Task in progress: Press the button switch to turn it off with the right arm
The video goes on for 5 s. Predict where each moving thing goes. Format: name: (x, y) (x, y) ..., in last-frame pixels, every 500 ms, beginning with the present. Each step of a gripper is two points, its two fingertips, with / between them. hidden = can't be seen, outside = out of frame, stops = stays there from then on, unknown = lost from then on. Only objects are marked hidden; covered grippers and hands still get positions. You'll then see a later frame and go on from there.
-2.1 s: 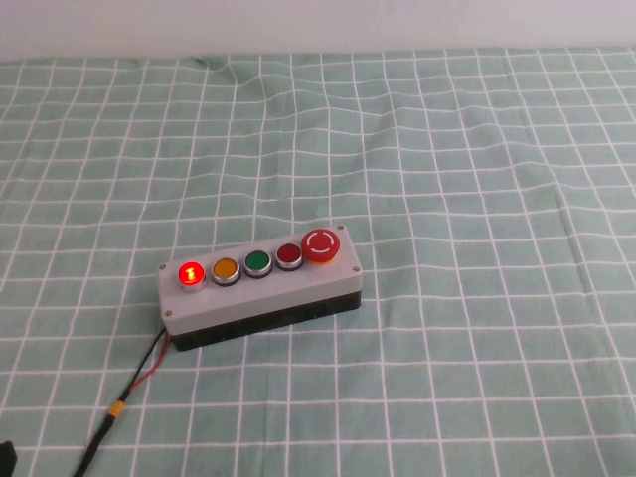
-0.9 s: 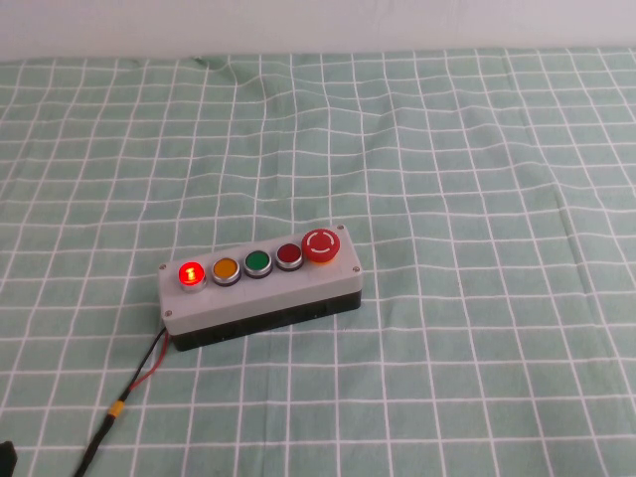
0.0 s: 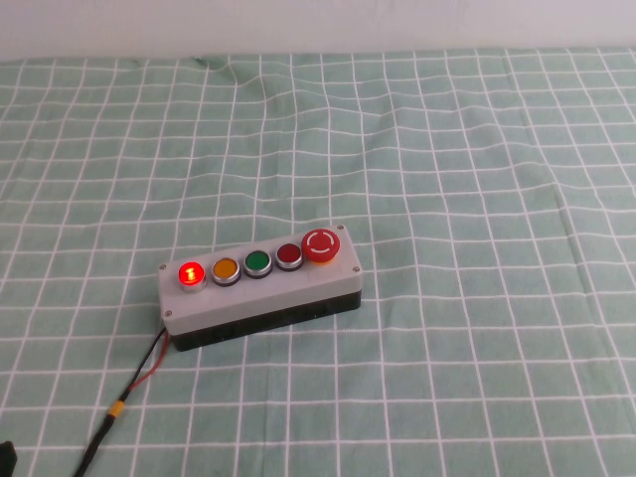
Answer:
right gripper: outside outside outside outside (436, 144)/(433, 138) (235, 221)/(231, 215) (179, 279)/(174, 273) (181, 280)/(176, 274) (182, 282)/(177, 276) (209, 243)/(204, 237) (274, 143)/(270, 137)

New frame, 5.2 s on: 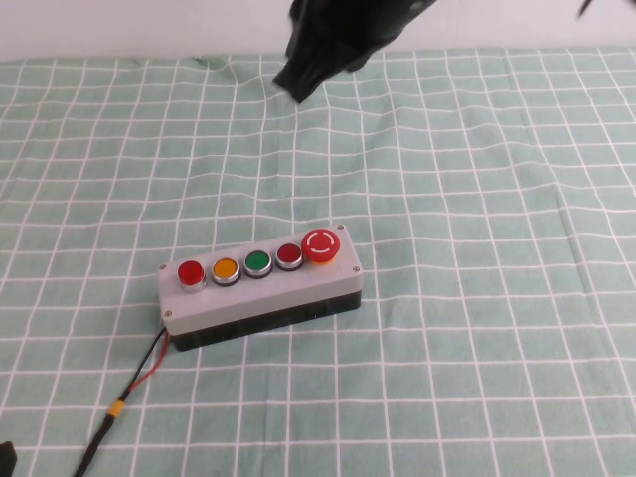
right gripper: (300, 102)/(296, 97) (396, 106)/(393, 100) (490, 183)/(488, 176) (541, 271)/(540, 264) outside outside outside outside outside outside outside

